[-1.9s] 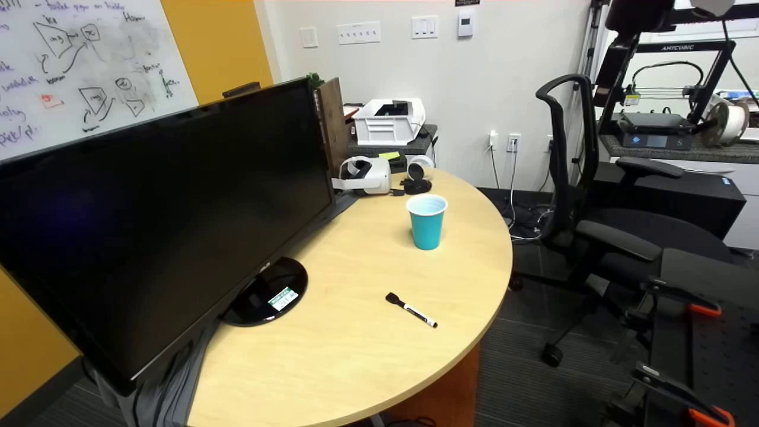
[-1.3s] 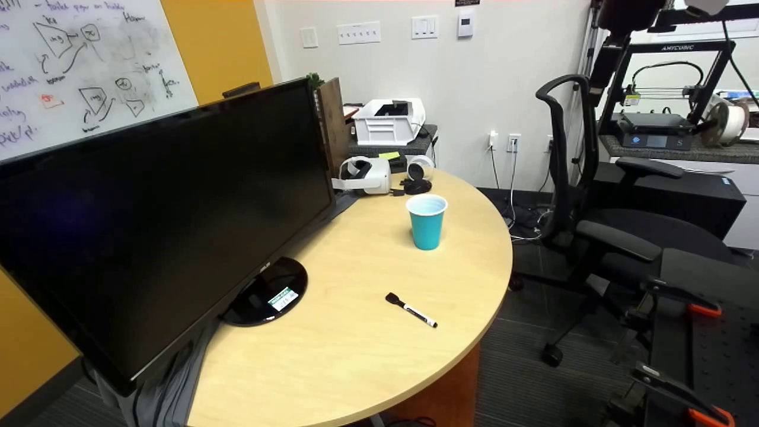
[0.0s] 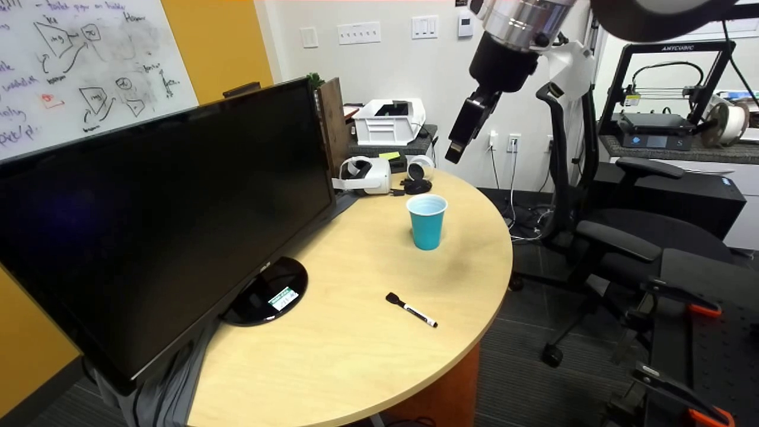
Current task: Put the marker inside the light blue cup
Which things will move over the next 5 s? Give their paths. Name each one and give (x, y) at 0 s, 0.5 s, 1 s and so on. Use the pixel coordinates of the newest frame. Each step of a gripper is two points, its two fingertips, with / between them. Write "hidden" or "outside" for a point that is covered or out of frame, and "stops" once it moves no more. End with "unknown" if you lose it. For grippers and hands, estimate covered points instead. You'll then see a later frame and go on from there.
gripper: (467, 136)/(450, 159) (442, 184)/(421, 206) (426, 224)/(404, 248) (425, 239)/(403, 264) (427, 241)/(406, 267) (434, 256)/(412, 283) (434, 273)/(412, 299) (429, 280)/(406, 306) (421, 284)/(398, 309) (417, 292)/(395, 315) (416, 296)/(396, 318)

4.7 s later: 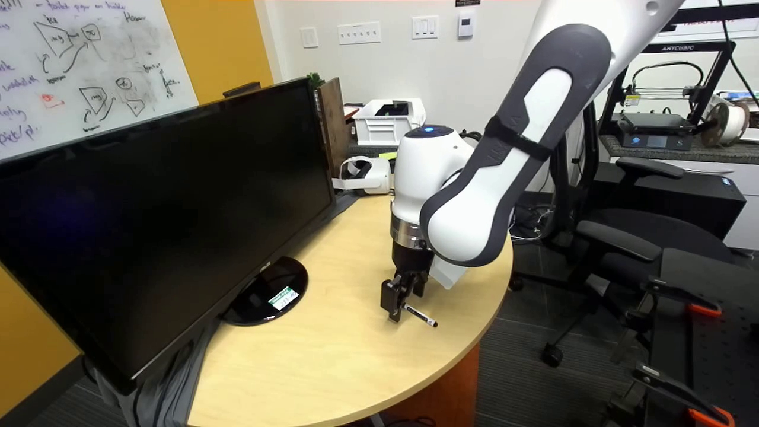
black and white marker: (412, 310) (412, 310) (412, 310) (412, 310) (410, 297) (409, 273) (410, 244) hidden hidden hidden hidden
gripper: (416, 294)/(395, 316) (416, 297)/(396, 318) (410, 302)/(401, 312) (407, 305)/(404, 308) (406, 297)/(403, 301) (403, 265)/(400, 269) (402, 235)/(398, 238) (409, 210)/(404, 212) (427, 197)/(422, 199) (441, 178)/(436, 180) (440, 164)/(436, 166)

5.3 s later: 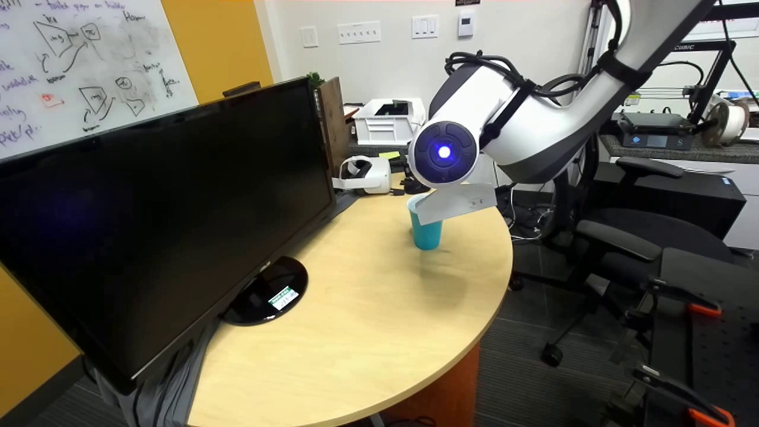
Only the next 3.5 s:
gripper: (436, 165)/(431, 167) (432, 168)/(427, 169) (426, 172)/(421, 173) (422, 180)/(418, 181) (427, 181)/(414, 184) (438, 179)/(405, 186) (437, 179)/(400, 187) (437, 172)/(399, 180)

